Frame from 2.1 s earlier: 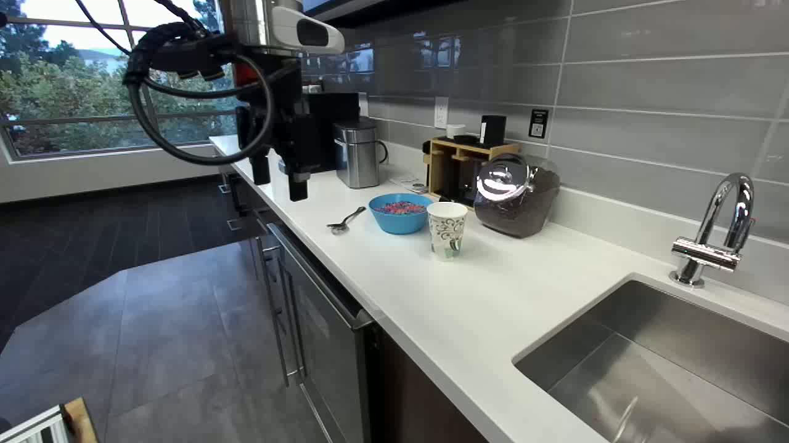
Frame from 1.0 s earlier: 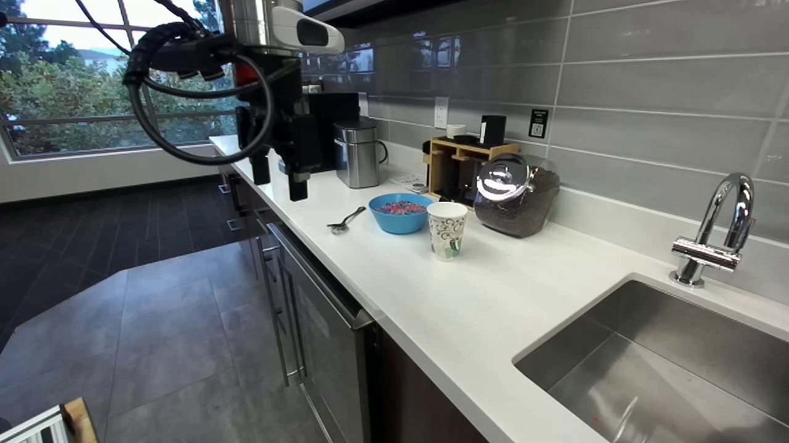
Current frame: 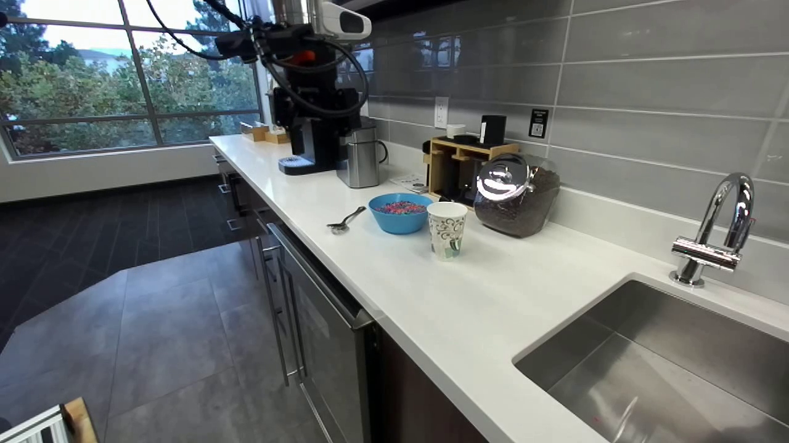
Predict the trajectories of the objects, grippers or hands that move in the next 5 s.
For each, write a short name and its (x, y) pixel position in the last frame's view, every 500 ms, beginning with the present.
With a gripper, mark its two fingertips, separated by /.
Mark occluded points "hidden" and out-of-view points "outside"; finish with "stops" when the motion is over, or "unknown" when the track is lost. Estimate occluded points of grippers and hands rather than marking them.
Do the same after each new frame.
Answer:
gripper: (342, 161)/(302, 156) (348, 158)/(311, 161) (348, 153)/(310, 157) (343, 151)/(305, 156) (314, 136)/(277, 149) (326, 126)/(300, 155) (344, 141)/(321, 169) (350, 133)/(330, 164) (348, 143)/(334, 171) (351, 166)/(339, 188) (356, 181)/(344, 199)

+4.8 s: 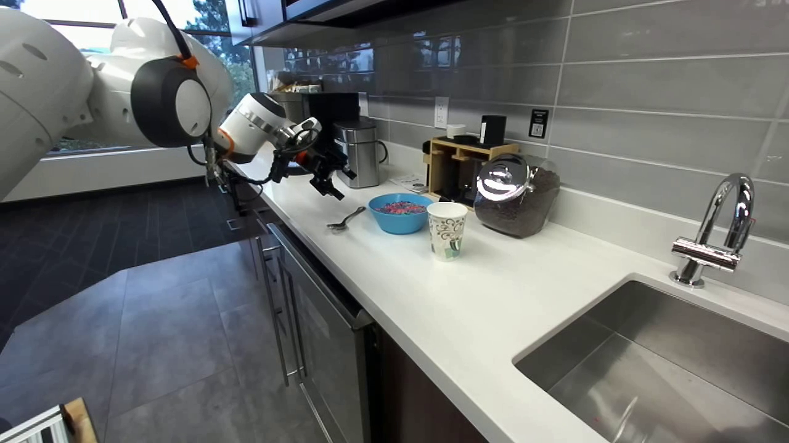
gripper: (355, 177)/(344, 196) (355, 185)/(342, 202) (353, 197)/(335, 213) (355, 201)/(337, 219) (356, 204)/(339, 220) (357, 206)/(341, 222) (358, 207)/(344, 221) (362, 208)/(346, 220) (363, 210)/(346, 221) (361, 214)/(345, 222) (352, 218)/(346, 220)

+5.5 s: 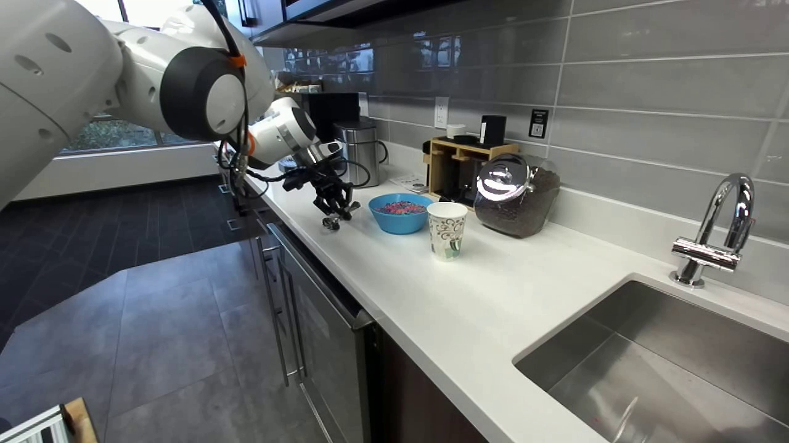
metal spoon: (340, 217) (343, 218) (357, 218) (359, 222) (358, 226) stops

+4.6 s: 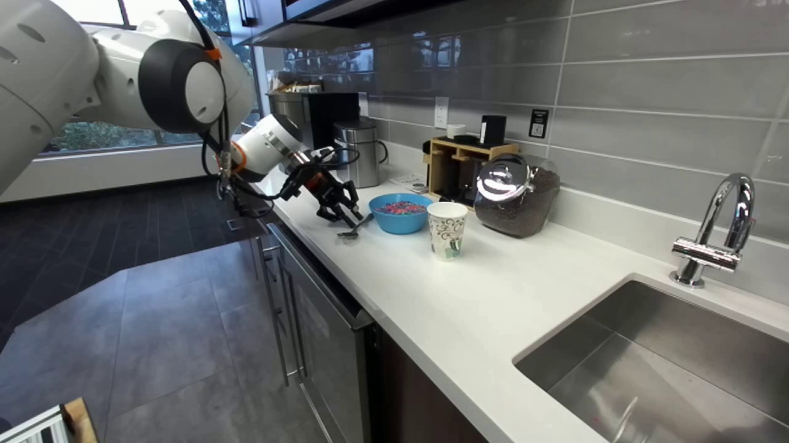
metal spoon: (355, 228) (355, 228) (355, 228) (355, 228) (355, 228) (358, 227) (357, 220) (352, 209) (359, 185) (367, 167) (373, 162)
gripper: (363, 218)/(355, 225) (362, 220)/(355, 227) (362, 222)/(356, 228) (362, 223)/(356, 229) (361, 225)/(356, 230) (363, 228)/(362, 229) (365, 228)/(363, 229) (358, 211)/(357, 212) (356, 185)/(355, 186) (376, 165)/(375, 167) (378, 163)/(378, 164)

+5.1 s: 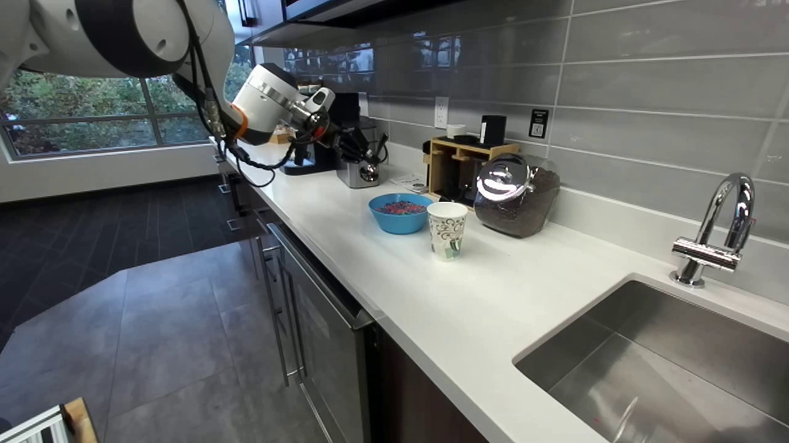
metal spoon: (374, 161) (383, 164) (392, 163) (397, 167) (400, 173) (404, 179) (404, 182) (404, 184) (403, 187) stops
gripper: (379, 161)/(379, 162) (388, 161)/(388, 162) (396, 164)/(396, 164) (405, 158)/(405, 158) (407, 169)/(407, 168) (408, 178)/(408, 178) (409, 182)/(408, 182) (408, 184)/(408, 184) (407, 187)/(407, 187) stops

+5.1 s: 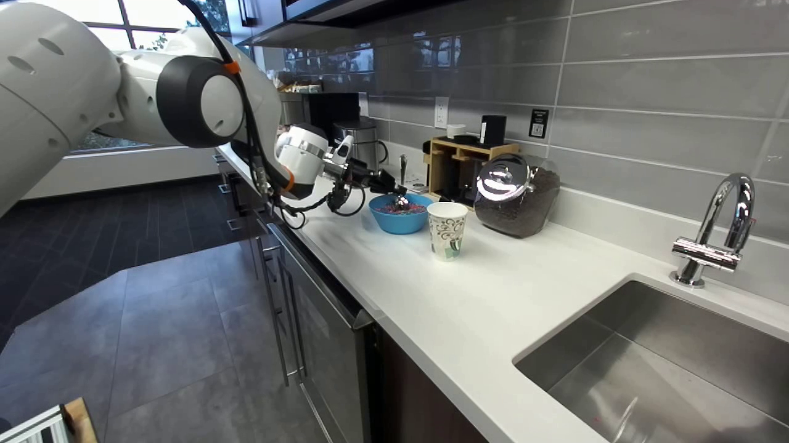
metal spoon: (402, 191) (401, 191) (400, 190) (397, 185) (398, 173) (397, 163) (395, 155) (394, 147) (403, 153) (411, 159) (419, 164)
gripper: (406, 190)/(405, 191) (405, 189)/(405, 190) (403, 188)/(403, 189) (402, 184)/(402, 185) (401, 172)/(401, 173) (402, 161)/(402, 162) (400, 148)/(400, 150) (398, 147)/(398, 148) (409, 158)/(409, 159) (423, 159)/(422, 161) (428, 165)/(427, 166)

